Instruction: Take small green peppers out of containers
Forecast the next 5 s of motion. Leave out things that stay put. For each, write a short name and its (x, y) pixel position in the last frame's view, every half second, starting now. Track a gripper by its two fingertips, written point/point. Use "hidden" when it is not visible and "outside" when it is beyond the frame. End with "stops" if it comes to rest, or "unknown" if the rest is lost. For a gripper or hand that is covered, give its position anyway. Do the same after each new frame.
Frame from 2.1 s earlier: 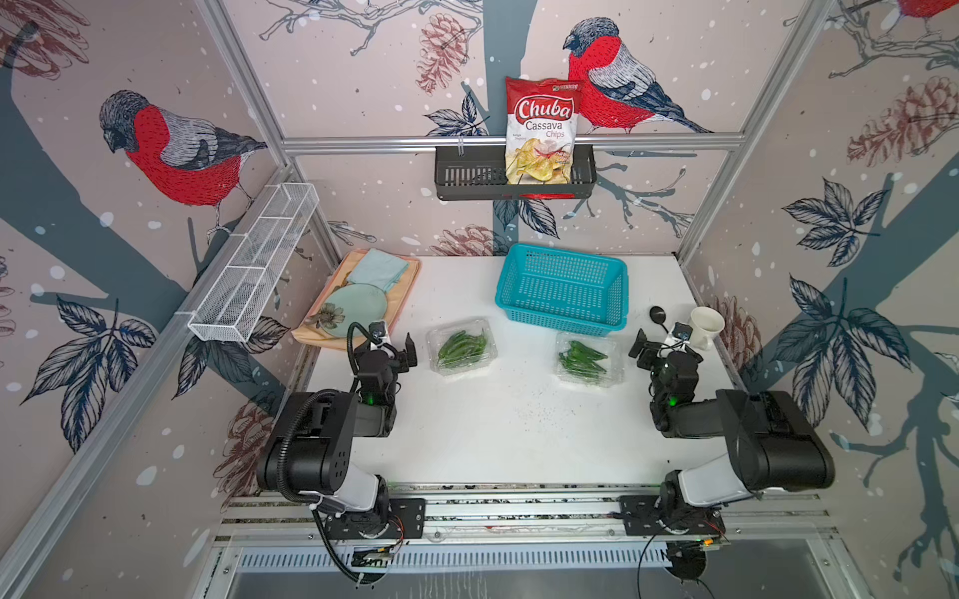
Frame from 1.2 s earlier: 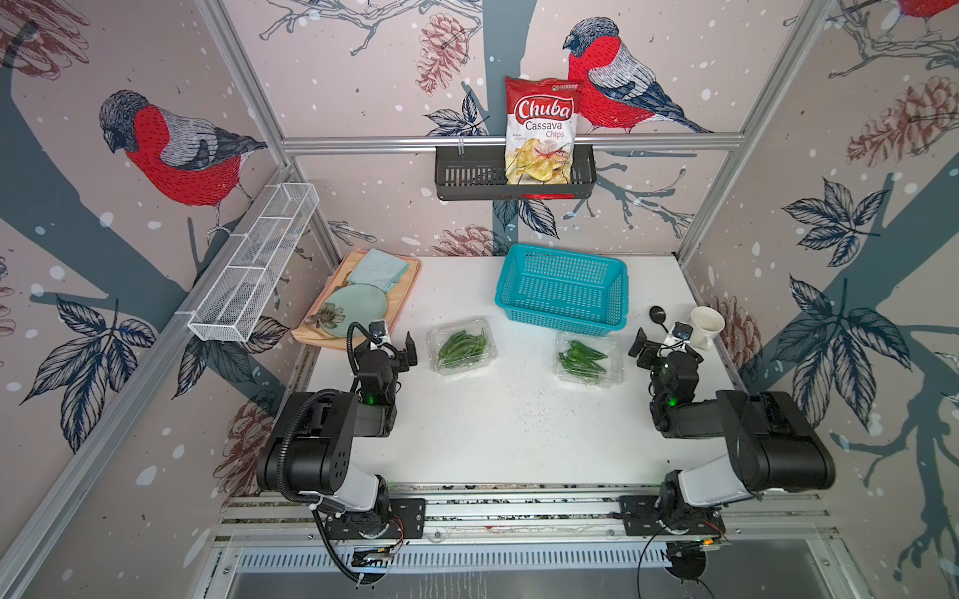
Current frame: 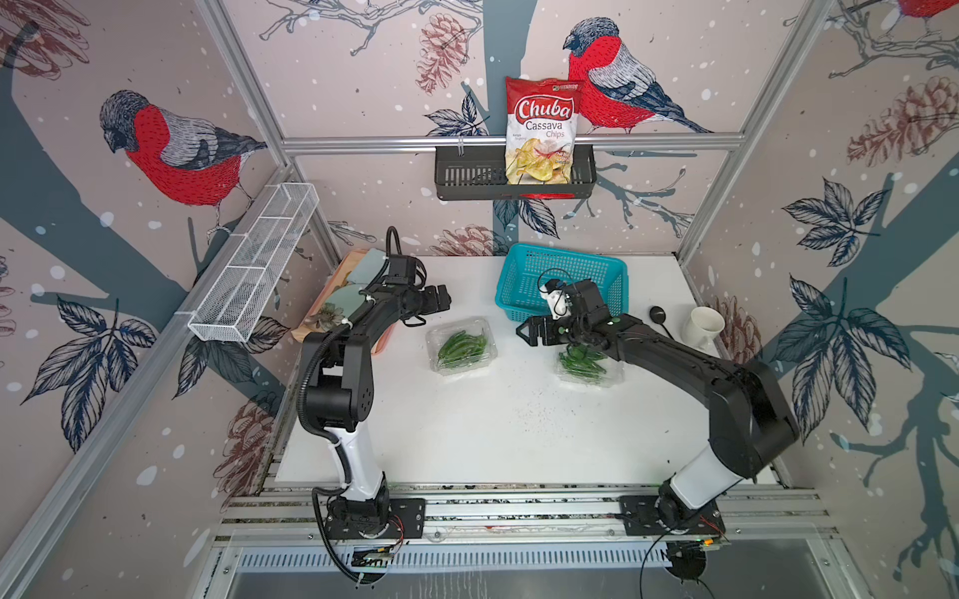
clear plastic clamshell container: (462, 347) (466, 353) (468, 358) (468, 358) (473, 365) (475, 366) (476, 367) (481, 367) stops
small green pepper: (456, 343) (458, 349) (460, 353) (460, 353) (468, 363) (469, 364) (471, 366) (475, 367) (475, 368) hidden hidden
small green pepper: (469, 346) (472, 350) (474, 355) (474, 355) (479, 361) (480, 361) (482, 363) (484, 364) (482, 365) hidden hidden
small green pepper: (451, 347) (454, 353) (456, 358) (456, 358) (465, 369) (466, 370) (468, 372) (472, 373) (472, 374) hidden hidden
small green pepper: (462, 349) (466, 355) (468, 359) (468, 359) (475, 368) (475, 369) (477, 370) (481, 372) (479, 373) hidden hidden
small green pepper: (475, 343) (479, 347) (481, 352) (481, 352) (487, 358) (487, 358) (489, 360) (491, 361) (491, 362) hidden hidden
small green pepper: (472, 352) (477, 356) (478, 361) (478, 361) (484, 366) (484, 367) (486, 369) (490, 370) (489, 370) hidden hidden
small green pepper: (456, 358) (462, 364) (463, 368) (463, 368) (473, 377) (474, 378) (476, 379) (481, 380) (482, 380) hidden hidden
small green pepper: (468, 358) (472, 362) (475, 367) (475, 367) (482, 374) (483, 375) (485, 376) (489, 377) (491, 377) hidden hidden
robot's left gripper: (419, 307)/(449, 300) (439, 332)/(465, 325) (429, 329)/(458, 323) (443, 336)/(471, 331) (453, 352)/(481, 346) (453, 350)/(481, 344) (458, 349)/(485, 344) (464, 351)/(491, 345) (457, 340)/(493, 339) (472, 365)/(509, 372) (469, 374)/(504, 383)
robot's right gripper: (518, 331)/(544, 328) (498, 359)/(519, 359) (510, 376)/(526, 378) (502, 373)/(513, 377) (504, 369)/(513, 373) (507, 371)/(517, 375) (505, 368)/(512, 372) (500, 366)/(507, 370) stops

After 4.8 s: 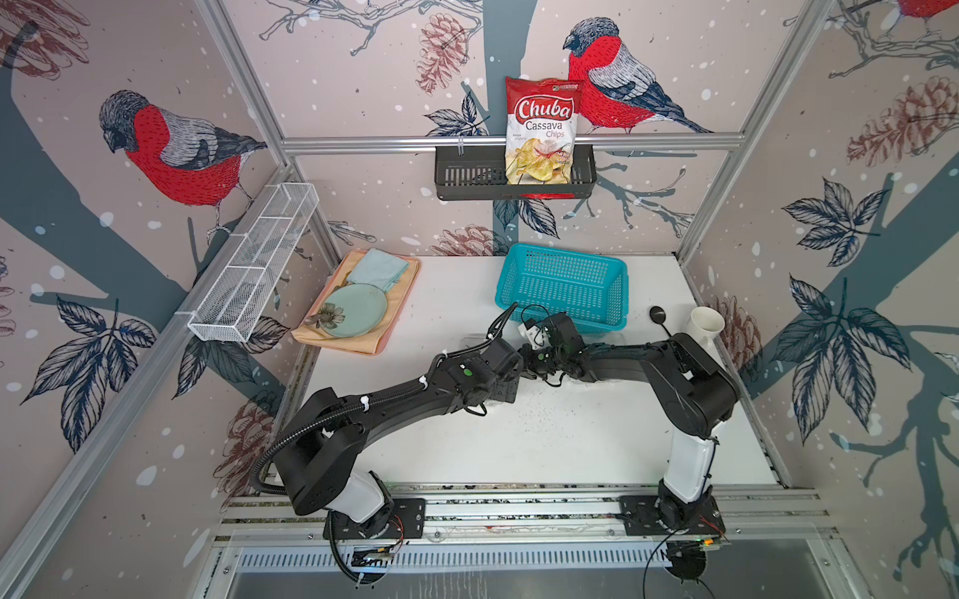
clear plastic clamshell container: (485, 370) (482, 368) (479, 366) (469, 366) stops
small green pepper: hidden hidden hidden (484, 364) (484, 364) hidden hidden (485, 359) (496, 337) (517, 307) (520, 301)
small green pepper: hidden hidden hidden (491, 365) (491, 365) hidden hidden (491, 359) (499, 338) (523, 308) (529, 301)
robot's left gripper: (474, 373)/(510, 381) (462, 368)/(494, 375) (444, 353)/(475, 357) (391, 356)/(431, 344) (425, 342)/(456, 333) (478, 372)/(503, 366) (489, 374)/(502, 371) (493, 364)/(496, 364) (497, 319)/(499, 319) (531, 263)/(533, 262) (526, 290)/(528, 290)
robot's right gripper: (501, 367)/(504, 369) (502, 369)/(502, 369) (503, 368)/(503, 368) (508, 364)/(517, 366) (506, 356)/(520, 358) (515, 353)/(529, 356) (517, 357)/(531, 360) (516, 354)/(530, 358) (529, 331)/(542, 335) (569, 313)/(583, 319) (577, 324)/(591, 332)

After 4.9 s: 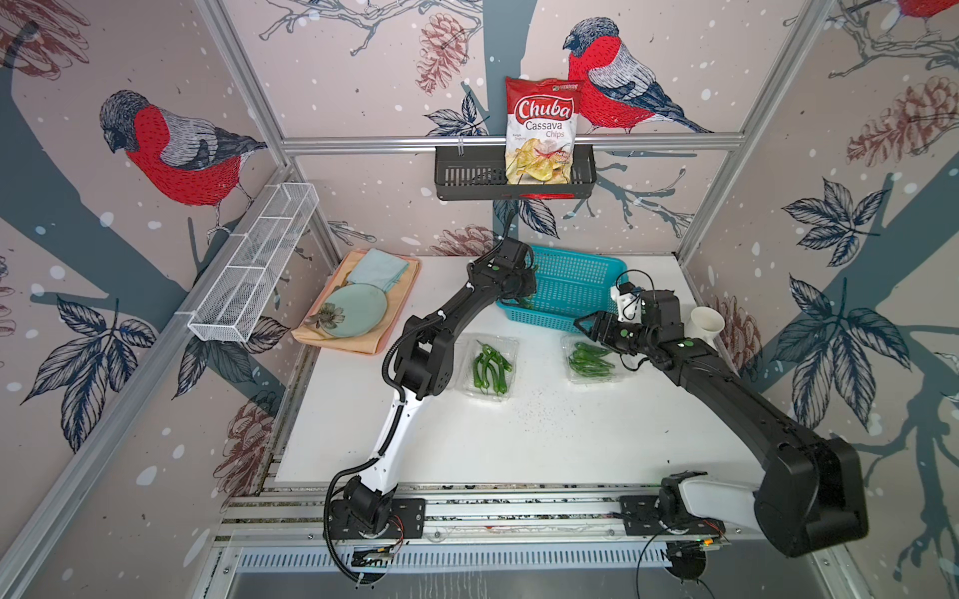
robot's left gripper: (528, 287)/(530, 287) (512, 293)/(543, 290) (468, 302)/(501, 295) (416, 359)/(445, 343) stops
robot's right gripper: (575, 322)/(589, 330) (578, 326)/(593, 334) (526, 330)/(543, 330) (475, 363)/(493, 358) (480, 372)/(496, 369) (489, 363)/(496, 362) (485, 371)/(499, 367) (485, 371)/(496, 369) stops

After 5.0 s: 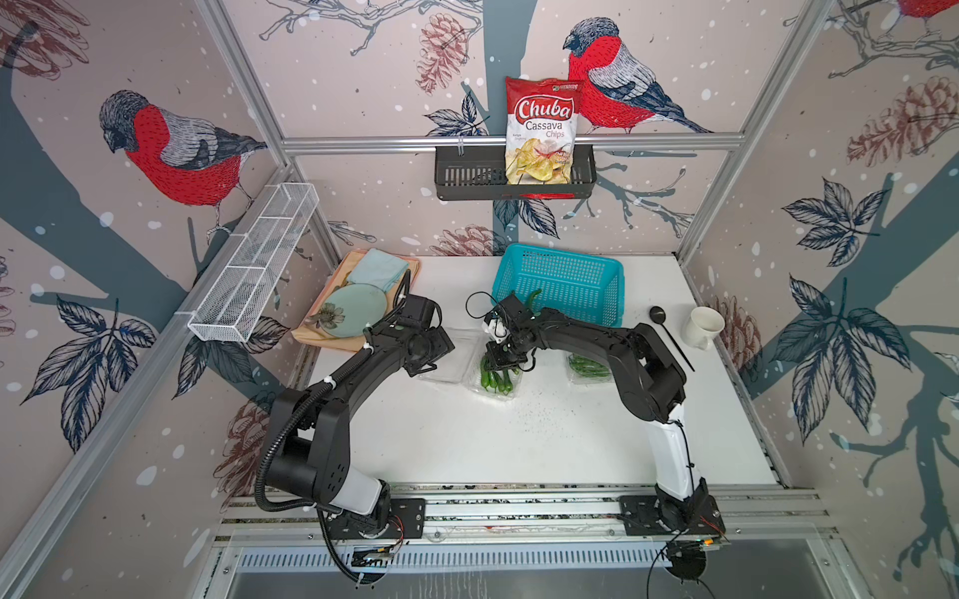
small green pepper: (487, 374) (490, 367) (519, 301) (558, 298) (562, 302) (565, 305) (573, 305) stops
small green pepper: (493, 374) (499, 365) (534, 296) (571, 289) (583, 297) (590, 304) hidden hidden (590, 307) stops
robot's right gripper: (484, 369)/(489, 368) (484, 355)/(487, 355) (524, 285)/(528, 285) (568, 272)/(572, 274) (563, 267)/(568, 268) (588, 281)/(593, 283) (587, 294)/(593, 296) (576, 294)/(599, 299) (504, 342)/(525, 335) (492, 364)/(508, 356) (497, 367)/(505, 363)

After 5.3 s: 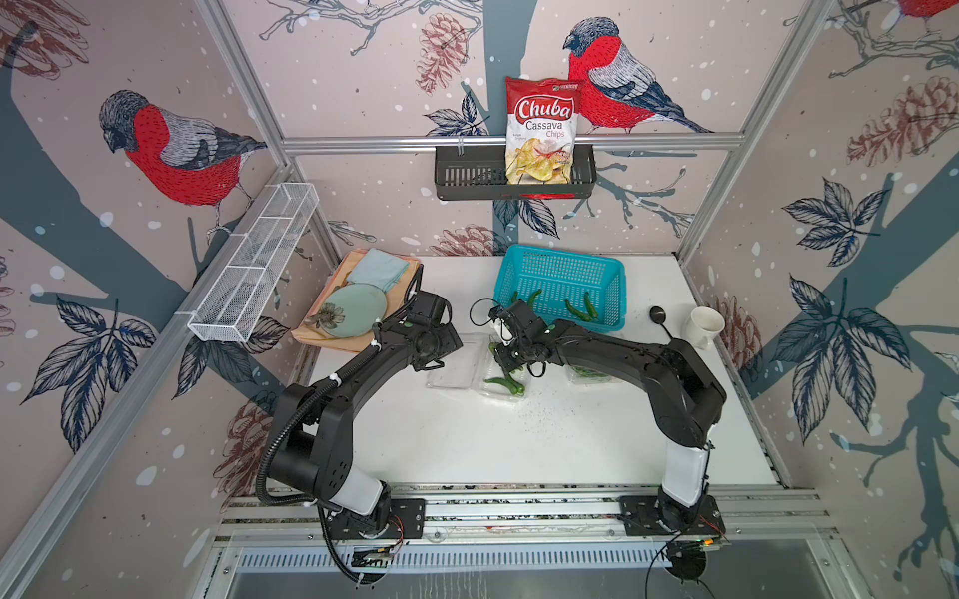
small green pepper: (498, 350) (498, 329) (517, 349) (516, 353) hidden hidden hidden hidden (523, 341) hidden (574, 296)
small green pepper: (502, 358) (501, 337) (530, 343) (529, 343) hidden hidden hidden hidden hidden hidden (571, 304)
small green pepper: (512, 380) (512, 380) (512, 380) (512, 380) (512, 380) (526, 383) stops
robot's right gripper: (495, 359)/(503, 355) (498, 333)/(506, 329) (558, 284)/(565, 284) (521, 314)/(540, 309) (502, 355)/(519, 349) (504, 364)/(521, 358) (507, 360)/(513, 358) (512, 348)/(515, 347) (520, 324)/(523, 324) (566, 279)/(570, 279) (568, 286)/(573, 286)

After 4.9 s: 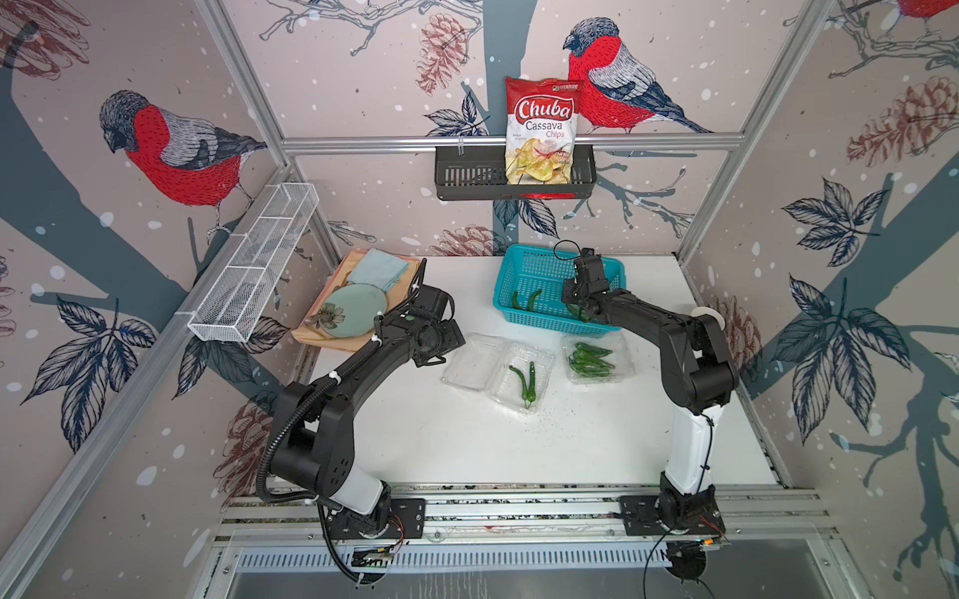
clear plastic clamshell container: (496, 370) (496, 370) (496, 370) (496, 370) (496, 373) (498, 376) (484, 370) (484, 370) (484, 370) (484, 370) (472, 376)
small green pepper: (520, 380) (520, 380) (520, 380) (520, 381) (522, 385) (524, 391) (526, 337) (563, 298) stops
small green pepper: (532, 380) (532, 380) (532, 380) (531, 381) (530, 386) (530, 392) (530, 338) (577, 304) stops
robot's left gripper: (430, 354)/(457, 339) (432, 350)/(460, 336) (440, 335)/(468, 323) (439, 341)/(467, 328) (433, 351)/(459, 336) (432, 353)/(458, 338) (431, 352)/(457, 337) (432, 350)/(459, 335) (451, 352)/(480, 342) (504, 341)/(536, 347) (503, 364)/(517, 367)
robot's right gripper: (570, 286)/(574, 287) (553, 292)/(577, 294) (519, 294)/(548, 290) (501, 375)/(525, 364) (509, 388)/(534, 380) (519, 385)/(524, 384) (523, 323)/(528, 322) (561, 279)/(566, 279) (553, 295)/(575, 295) (555, 298)/(581, 299) (568, 310)/(595, 313)

